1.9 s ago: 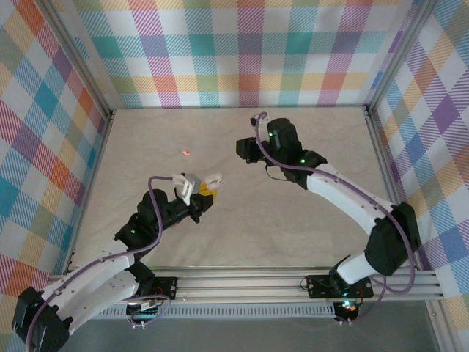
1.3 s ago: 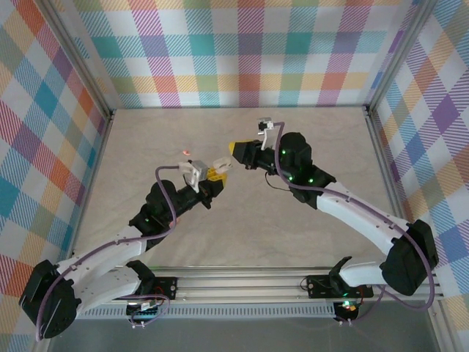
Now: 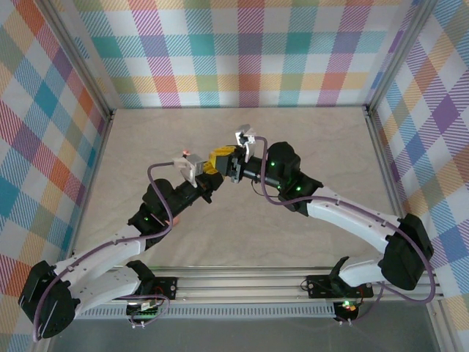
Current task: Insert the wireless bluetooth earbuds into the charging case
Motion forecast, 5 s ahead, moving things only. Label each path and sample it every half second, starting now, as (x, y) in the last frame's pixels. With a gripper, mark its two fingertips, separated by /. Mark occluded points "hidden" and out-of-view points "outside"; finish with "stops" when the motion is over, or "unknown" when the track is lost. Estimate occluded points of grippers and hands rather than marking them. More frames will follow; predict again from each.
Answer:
white charging case: (215, 158) (214, 154) (214, 153) (215, 153) (219, 160) (222, 168) (224, 173) (225, 177) (226, 179) (224, 180) (221, 182)
robot's left gripper: (221, 164)/(224, 166) (216, 161)/(219, 163) (220, 160)/(222, 162) (219, 160)/(222, 162) (220, 162)/(223, 165) (227, 178)/(229, 181) (224, 182)/(226, 185) (222, 182)/(225, 185) (223, 185)/(226, 188) (222, 188)/(225, 190) (218, 189)/(221, 191)
robot's right gripper: (212, 154)/(215, 151) (220, 150)/(223, 147) (219, 149)/(222, 147) (214, 151)/(217, 148) (211, 152)/(216, 149) (224, 167)/(227, 159) (253, 158)/(259, 155) (283, 190)/(289, 192) (281, 239)/(290, 240) (288, 276)/(298, 275) (281, 281)/(291, 278)

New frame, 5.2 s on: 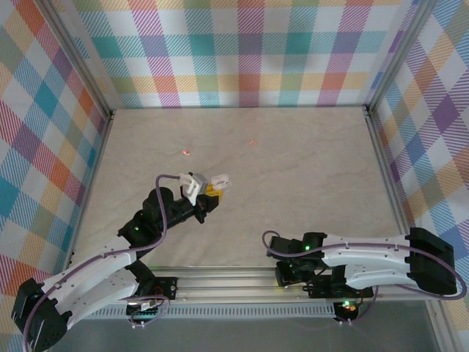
white charging case: (221, 183) (219, 183) (218, 184) (222, 183) (229, 179) (235, 175) (225, 180) (221, 182) stops
white earbud: (286, 286) (286, 286) (283, 267) (277, 239) (272, 214) (266, 189) (272, 202) (269, 195) stops
robot's left gripper: (218, 188)/(221, 191) (217, 189)/(219, 191) (216, 188)/(218, 191) (222, 196)/(224, 199) (241, 187)/(243, 190) (239, 177)/(242, 180) (223, 184)/(226, 187) (219, 186)/(222, 189) (220, 189)/(223, 192) stops
robot's right gripper: (282, 282)/(293, 280) (286, 283)/(293, 281) (285, 271)/(289, 270) (275, 207)/(278, 206) (258, 183)/(259, 183) (264, 178)/(264, 178) (273, 198)/(274, 198) (266, 188)/(276, 187) (269, 194)/(275, 197) (267, 191)/(271, 193) (267, 190)/(272, 193)

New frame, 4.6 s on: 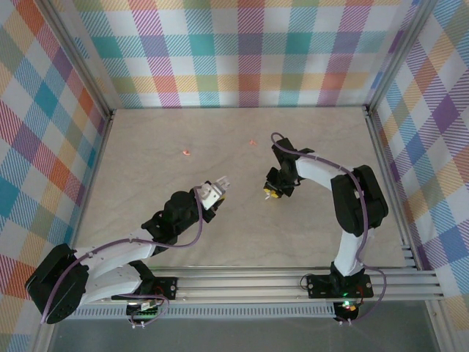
white charging case: (222, 184) (223, 185) (223, 185) (222, 184) (222, 184) (222, 184) (222, 184) (222, 185) (222, 185) (227, 185) (237, 179)
white earbud: (268, 196) (268, 196) (269, 196) (271, 196) (271, 196) (270, 194) (269, 193) (269, 193) (269, 191) (271, 179) (266, 171)
robot's left gripper: (219, 189)/(222, 192) (220, 191)/(223, 193) (220, 189)/(222, 192) (220, 189)/(222, 192) (219, 190)/(222, 193) (219, 190)/(222, 193) (219, 189)/(222, 192) (219, 190)/(221, 193) (219, 190)/(221, 193) (221, 193)/(224, 196) (236, 184)/(238, 186)
robot's right gripper: (267, 191)/(271, 194) (267, 190)/(272, 193) (267, 192)/(272, 195) (268, 195)/(272, 198) (268, 195)/(273, 197) (268, 190)/(274, 193) (269, 190)/(275, 193) (269, 189)/(274, 192) (269, 190)/(272, 192) (273, 183)/(274, 184) (270, 161)/(272, 161)

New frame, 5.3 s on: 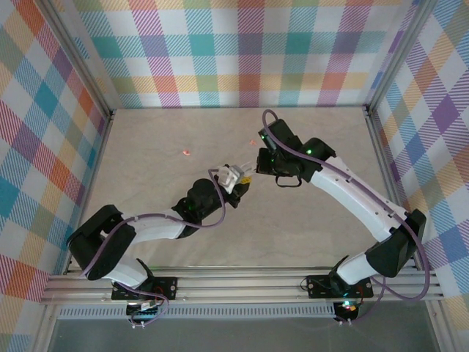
robot's left gripper: (246, 175)/(249, 178) (257, 173)/(259, 175) (256, 167)/(259, 170) (254, 167)/(258, 169) (256, 167)/(259, 169) (258, 169)/(261, 171) (258, 170)/(261, 172) (258, 170)/(261, 172) (259, 170)/(262, 172) (255, 171)/(257, 173) (244, 171)/(246, 174)
robot's right gripper: (265, 163)/(266, 163) (263, 160)/(264, 160) (264, 159)/(266, 160) (263, 159)/(264, 159) (262, 159)/(264, 159) (260, 158)/(262, 159) (258, 160)/(263, 162) (257, 161)/(264, 163) (257, 160)/(265, 163) (262, 149)/(273, 151) (259, 165)/(266, 158)

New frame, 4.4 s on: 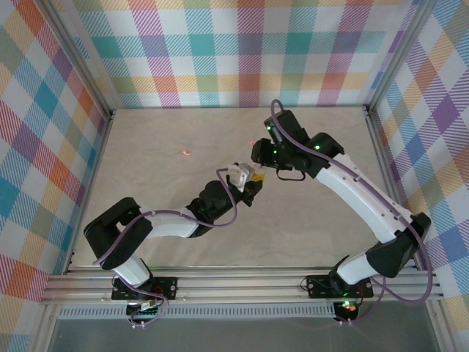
white charging case: (256, 169) (252, 172) (247, 175) (247, 179) (247, 180) (247, 180) (247, 180) (248, 180) (248, 181) (246, 183) (236, 199)
white earbud: hidden hidden (248, 175) (248, 177) hidden hidden hidden hidden (248, 178) (248, 181) (240, 198)
robot's left gripper: (259, 172)/(261, 174) (245, 169)/(247, 171) (243, 178)/(244, 181) (244, 181)/(245, 184) (245, 183)/(246, 186) (245, 182)/(246, 185) (245, 182)/(246, 185) (245, 182)/(246, 185) (245, 182)/(246, 185) (243, 184)/(244, 186) (232, 200)/(234, 203)
robot's right gripper: (257, 153)/(268, 156) (262, 156)/(270, 151) (254, 172)/(258, 164) (251, 177)/(253, 171) (249, 178)/(251, 173) (247, 180)/(249, 176) (248, 180)/(249, 177) (248, 180)/(248, 179) (250, 176)/(250, 175) (251, 173)/(256, 169) (251, 185)/(256, 185)

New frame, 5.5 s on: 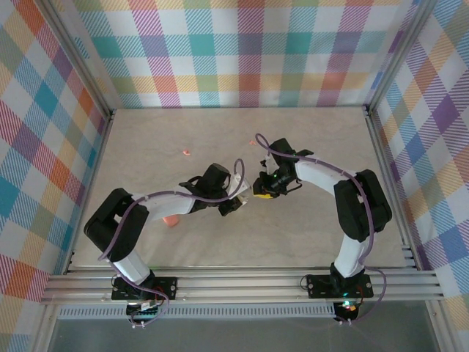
white charging case: (243, 199) (244, 199) (245, 199) (244, 198) (241, 195) (239, 193) (238, 193) (236, 193) (237, 189) (238, 185) (239, 182)
white earbud: (245, 199) (247, 199) (248, 202) (251, 202) (254, 202) (256, 202) (256, 202) (255, 202) hidden hidden hidden
robot's left gripper: (238, 200)/(240, 202) (239, 200)/(241, 203) (241, 201)/(243, 203) (241, 201)/(242, 204) (237, 199)/(238, 202) (234, 196)/(236, 199) (232, 196)/(234, 199) (232, 195)/(234, 198) (229, 195)/(231, 198) (235, 190)/(237, 193) (236, 184)/(238, 187)
robot's right gripper: (255, 194)/(260, 195) (255, 194)/(261, 195) (248, 198)/(255, 200) (259, 193)/(266, 195) (265, 194)/(270, 195) (260, 200)/(266, 200) (256, 204)/(262, 202) (257, 203)/(260, 202) (263, 195)/(264, 195) (261, 172)/(261, 172) (248, 178)/(248, 178)

